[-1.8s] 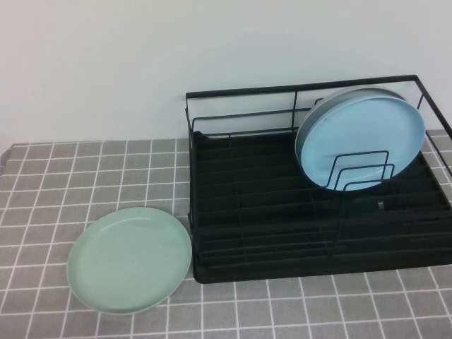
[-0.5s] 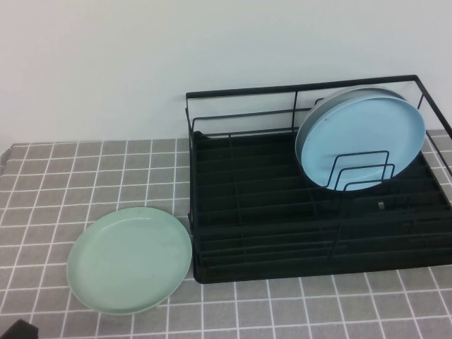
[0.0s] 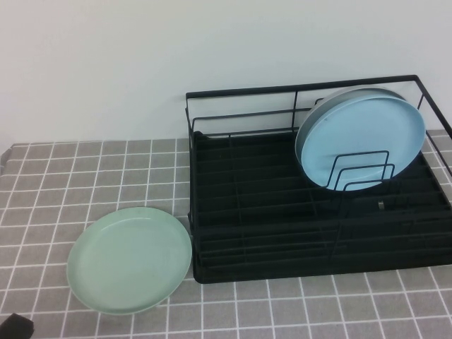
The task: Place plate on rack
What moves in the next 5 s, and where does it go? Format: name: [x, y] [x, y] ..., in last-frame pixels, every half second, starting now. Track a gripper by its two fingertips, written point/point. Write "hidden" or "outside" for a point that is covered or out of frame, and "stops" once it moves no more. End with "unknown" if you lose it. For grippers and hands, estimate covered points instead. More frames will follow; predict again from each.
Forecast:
light green plate: [130, 260] [130, 260] [130, 260] [130, 260] [130, 260] [130, 260] [130, 260] [128, 253] [121, 228] [132, 173] [237, 222]
left gripper: [32, 324]/[30, 334] [40, 324]/[38, 334] [31, 299]/[32, 324] [25, 270]/[30, 307] [31, 228]/[42, 261] [39, 198]/[54, 226] [52, 211]/[67, 240] [75, 241]/[75, 251] [71, 226]/[67, 232] [69, 165]/[66, 172] [166, 190]/[162, 196]
right gripper: outside outside outside [407, 284]/[408, 293] [396, 261]/[399, 270] [386, 242]/[391, 251] [380, 240]/[385, 250] [378, 240]/[383, 249] [377, 239]/[382, 249] [362, 227]/[367, 244] [343, 209]/[348, 229]

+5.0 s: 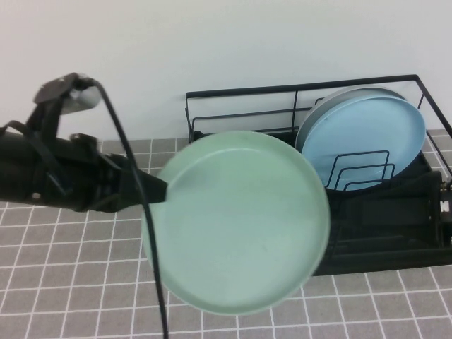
light green plate: [237, 222] [291, 232] [322, 251] [356, 169] [380, 120] [372, 135] [363, 154] [362, 162] stops
left gripper: [166, 190]/[162, 196] [211, 191]/[206, 198] [245, 145]/[234, 157] [187, 171]/[181, 181] [115, 181]/[107, 216] [98, 196]/[93, 235] [95, 208]/[93, 245] [95, 208]/[93, 246] [91, 238]/[89, 266] [87, 267]/[85, 285] [85, 294]/[83, 303]
right gripper: [343, 209]/[348, 229] [350, 217]/[355, 226] [368, 235]/[374, 241] [402, 152]/[408, 151] [419, 100]/[425, 85] [397, 112]/[402, 96] [387, 138]/[383, 112] [410, 167]/[387, 113] outside outside outside

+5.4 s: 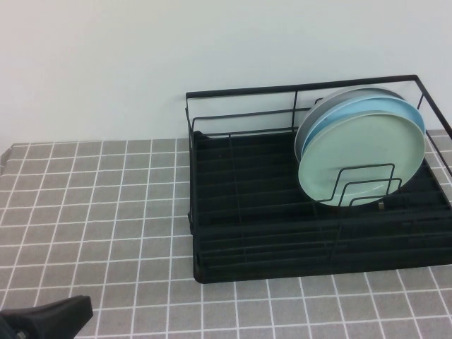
left gripper: [90, 304]/[89, 314] [93, 304]/[90, 314] [92, 307]/[90, 317] [47, 326]/[44, 330] [20, 337]/[17, 338] outside outside outside outside outside outside

